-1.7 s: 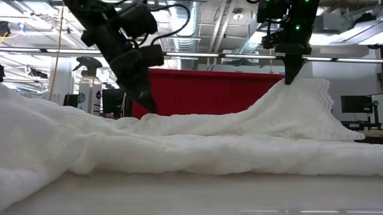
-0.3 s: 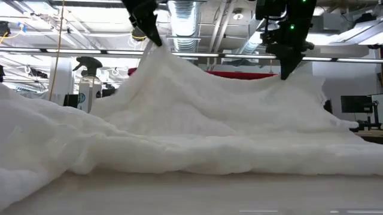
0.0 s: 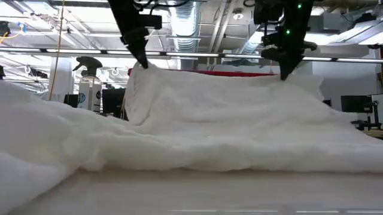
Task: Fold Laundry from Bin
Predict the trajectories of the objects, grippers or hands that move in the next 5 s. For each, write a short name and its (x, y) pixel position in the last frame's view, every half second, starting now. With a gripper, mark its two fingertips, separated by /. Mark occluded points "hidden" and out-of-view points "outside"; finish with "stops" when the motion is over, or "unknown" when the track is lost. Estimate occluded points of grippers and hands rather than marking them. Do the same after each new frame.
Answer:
white garment: (189, 129) (199, 105) (205, 78) (210, 57) (207, 49) hidden hidden hidden (191, 84) (191, 78) (191, 68)
robot's left gripper: (147, 68)/(147, 68) (144, 29)/(144, 29) outside outside outside outside outside outside outside stops
robot's right gripper: (284, 79)/(284, 78) (276, 40)/(276, 40) outside outside outside outside outside outside outside outside outside

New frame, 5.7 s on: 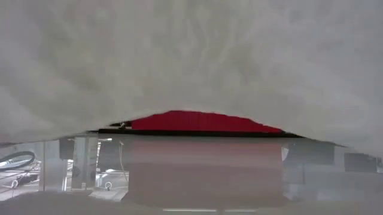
white garment: (191, 54) (175, 74) (159, 94) (158, 91) (178, 91) (169, 90) (171, 94) (189, 103) (175, 99) (165, 114) (156, 130)
robot's left gripper: outside outside outside outside outside outside outside outside outside (82, 39)/(82, 39) (100, 67)/(100, 67)
robot's right gripper: outside outside outside outside outside outside outside outside outside (299, 38)/(300, 38) (277, 79)/(277, 79)

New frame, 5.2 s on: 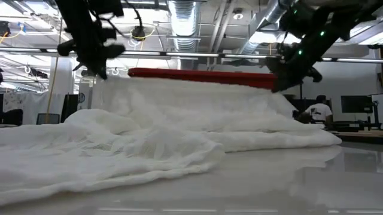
white garment: (153, 136) (144, 143) (141, 145) (141, 145) (165, 145) (168, 145) (168, 145) (169, 145) (174, 146) stops
robot's left gripper: (98, 80)/(98, 80) (96, 102)/(97, 102) (97, 104)/(98, 105) (101, 107)/(102, 107) (112, 112)/(113, 112) (116, 111)/(116, 111) (120, 111)/(120, 111) (122, 111)/(122, 111) (153, 103)/(153, 103) (145, 106)/(150, 107) (128, 88)/(131, 87)
robot's right gripper: (278, 95)/(279, 95) (267, 91)/(269, 92) (302, 109)/(302, 109) (310, 148)/(311, 148) outside (286, 56)/(286, 56) (212, 107)/(212, 107) (223, 138)/(223, 138) (284, 142)/(284, 142) (274, 122)/(274, 122) (272, 102)/(273, 103)

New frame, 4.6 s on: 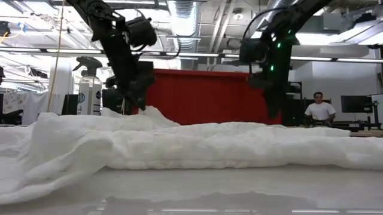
white garment: (174, 147) (174, 147) (174, 147) (174, 147) (171, 146) (170, 147) (169, 147) (169, 148) (169, 148) (174, 155) (175, 158)
robot's left gripper: (137, 109)/(143, 110) (123, 83)/(126, 82) (110, 94)/(111, 94) (64, 127)/(64, 127) (22, 144)/(22, 144) (45, 106)/(45, 106) (99, 111)/(99, 111) (88, 49)/(88, 49) outside outside outside
robot's right gripper: (270, 118)/(271, 118) (273, 101)/(273, 101) (283, 98)/(283, 98) (287, 97)/(287, 97) (292, 97)/(293, 97) (294, 97)/(295, 97) (279, 95)/(280, 95) (350, 134)/(350, 134) outside outside outside

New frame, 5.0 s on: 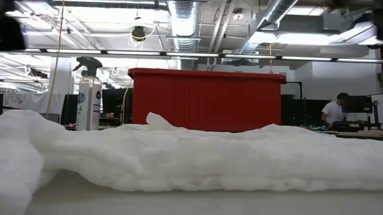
robot's left gripper: outside (131, 14)/(134, 6) (145, 77)/(151, 71) (134, 110)/(140, 107) (124, 122)/(130, 122) (122, 137)/(128, 137) (119, 138)/(119, 138) (120, 127)/(120, 127) (122, 127)/(124, 127) (113, 136)/(113, 136) (124, 118)/(124, 118)
robot's right gripper: outside (285, 64)/(288, 65) (272, 93)/(272, 93) (275, 123)/(272, 122) (274, 124)/(271, 123) (275, 124)/(272, 124) (278, 133)/(275, 133) (269, 129)/(267, 128) (271, 129)/(269, 129) (277, 132)/(277, 132) (269, 118)/(269, 118)

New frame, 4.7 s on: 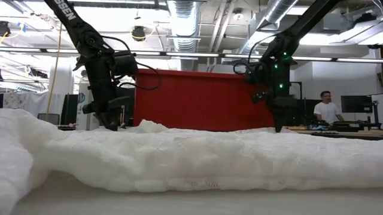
white garment: (174, 159) (176, 153) (178, 148) (180, 143) (179, 146) (175, 150) (172, 153) stops
robot's left gripper: (115, 135)/(115, 135) (125, 109)/(125, 109) (120, 94)/(120, 94) (104, 86)/(104, 86) (99, 79)/(99, 79) (91, 95)/(92, 94) (94, 88)/(94, 83) (84, 99)/(86, 97) (77, 103)/(81, 101) (69, 116)/(70, 115) (72, 122)/(73, 122)
robot's right gripper: (277, 132)/(277, 132) (276, 115)/(276, 115) (281, 94)/(281, 94) (302, 95)/(302, 95) (330, 99)/(330, 99) (330, 105)/(327, 104) (273, 77)/(270, 85) (244, 70)/(245, 77) (229, 103)/(230, 105) (232, 123)/(233, 123) (233, 123)/(234, 123)

